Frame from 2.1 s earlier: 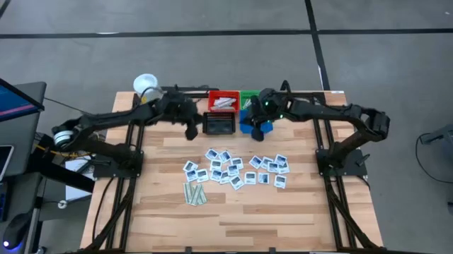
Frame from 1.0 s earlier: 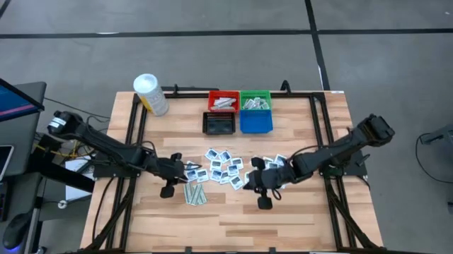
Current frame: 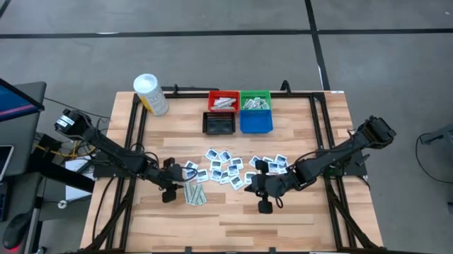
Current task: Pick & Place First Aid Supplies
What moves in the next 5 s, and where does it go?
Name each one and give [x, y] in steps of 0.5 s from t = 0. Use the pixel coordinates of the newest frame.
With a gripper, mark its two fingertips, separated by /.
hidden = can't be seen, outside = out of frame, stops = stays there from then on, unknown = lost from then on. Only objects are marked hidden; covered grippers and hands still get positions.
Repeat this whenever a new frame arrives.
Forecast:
wrapped adhesive bandage: [188, 193] [188, 193] [188, 193] [191, 194] [192, 196] [196, 189] [204, 158] [213, 126] [221, 98] [224, 97] [222, 102]
robot's left gripper: [183, 180]/[183, 187] [183, 182]/[183, 188] [185, 182]/[185, 189] [187, 184]/[187, 189] [188, 188]/[188, 188] [192, 184]/[192, 184] [197, 156]/[198, 157] [204, 126]/[204, 126] [215, 96]/[215, 96] stops
robot's right gripper: [245, 189]/[245, 189] [245, 189]/[245, 189] [245, 188]/[245, 188] [245, 188]/[245, 188] [245, 188]/[245, 188] [244, 186]/[244, 186] [241, 173]/[241, 173] [239, 145]/[239, 145] [240, 113]/[240, 113] [240, 104]/[240, 104] [237, 109]/[237, 109]

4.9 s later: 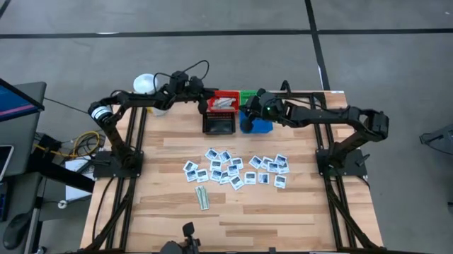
robot's left gripper: [215, 94]/[215, 95] [221, 112]/[223, 116] [212, 157]/[213, 162] [198, 179]/[196, 185] [201, 185]/[198, 190] [202, 191]/[198, 196] [201, 192]/[198, 197] [202, 192]/[198, 197] [199, 196]/[199, 197] [203, 189]/[203, 189] [205, 185]/[204, 186]
robot's right gripper: [238, 107]/[238, 107] [242, 124]/[242, 124] [238, 147]/[238, 147] [234, 154]/[234, 154] [235, 167]/[235, 167] stops

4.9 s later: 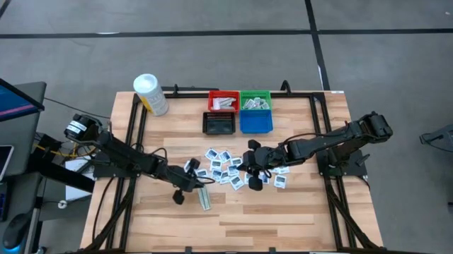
wrapped adhesive bandage: [205, 198] [205, 198] [205, 198] [205, 198] [205, 198] [205, 198] [205, 193] [206, 186] [213, 131] [222, 91] [224, 92]
wrapped adhesive bandage: [205, 198] [205, 198] [205, 198] [205, 198] [205, 198] [205, 198] [196, 197] [187, 196] stops
robot's left gripper: [204, 186]/[204, 187] [207, 177]/[205, 183] [207, 172]/[206, 177] [203, 173]/[203, 177] [201, 180]/[200, 185] [200, 185]/[198, 189] [198, 191]/[198, 191] [205, 177]/[205, 177] [206, 120]/[206, 120] [215, 89]/[215, 89] [216, 90]/[216, 90]
robot's right gripper: [238, 170]/[238, 170] [238, 170]/[238, 170] [239, 175]/[239, 175] [241, 172]/[241, 172] [242, 172]/[242, 172] [243, 173]/[243, 173] [243, 173]/[243, 173] [244, 170]/[244, 170] [245, 167]/[245, 167] [245, 167]/[245, 167] [245, 162]/[245, 162]

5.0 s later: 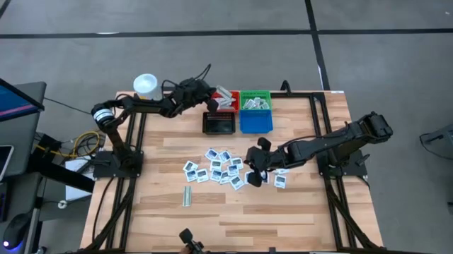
wrapped adhesive bandage: [224, 92] [219, 102] stops
wrapped adhesive bandage: [187, 196] [187, 196] [187, 196] [187, 196] [187, 196] [187, 196] [187, 193] [187, 193] [186, 193] [188, 187] [199, 160]
robot's left gripper: [216, 90]/[216, 90] [216, 90]/[218, 92] [219, 106]/[220, 108] [202, 150]/[202, 152] [193, 179]/[191, 184] [185, 189]/[183, 195] [187, 184]/[187, 190] [185, 182]/[184, 188] [183, 188]/[183, 189] [191, 186]/[191, 186] [201, 165]/[201, 165]
robot's right gripper: [245, 162]/[245, 162] [244, 163]/[244, 163] [246, 168]/[246, 168] [244, 161]/[244, 161] [242, 150]/[242, 150] [241, 152]/[242, 152] stops

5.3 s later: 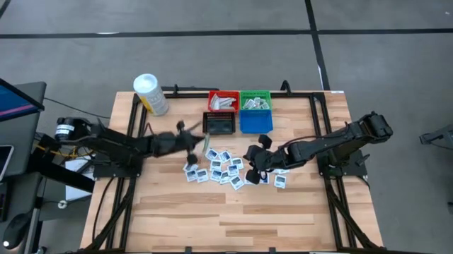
wrapped adhesive bandage: [206, 144] [210, 105] [217, 96] [225, 103] stops
robot's left gripper: [205, 138]/[205, 139] [205, 94]/[205, 94] [217, 88]/[218, 88] [219, 89]/[221, 91] [221, 112]/[222, 114] [205, 143]/[205, 145] [201, 151]/[201, 153] stops
robot's right gripper: [244, 157]/[244, 157] [246, 157]/[246, 157] [244, 158]/[244, 158] [244, 161]/[244, 161] [259, 160]/[259, 160] [260, 184]/[260, 184] [260, 190]/[261, 184] [258, 193]/[258, 187] [264, 183]/[264, 179] stops

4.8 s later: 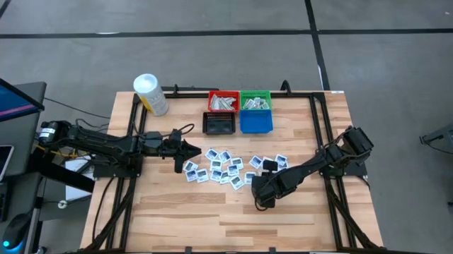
robot's left gripper: [201, 150]/[201, 153] [201, 150]/[201, 153] [201, 151]/[201, 153] [201, 151]/[201, 154] [200, 149]/[201, 151] [199, 135]/[199, 137] stops
robot's right gripper: [261, 186]/[262, 181] [260, 181]/[261, 180] [253, 188]/[253, 188] [240, 169]/[240, 169] [241, 139]/[241, 139] [250, 122]/[250, 122] [252, 124]/[254, 121] [253, 132]/[254, 129] [266, 149]/[267, 145] [268, 175]/[268, 171] [272, 175]/[272, 171]

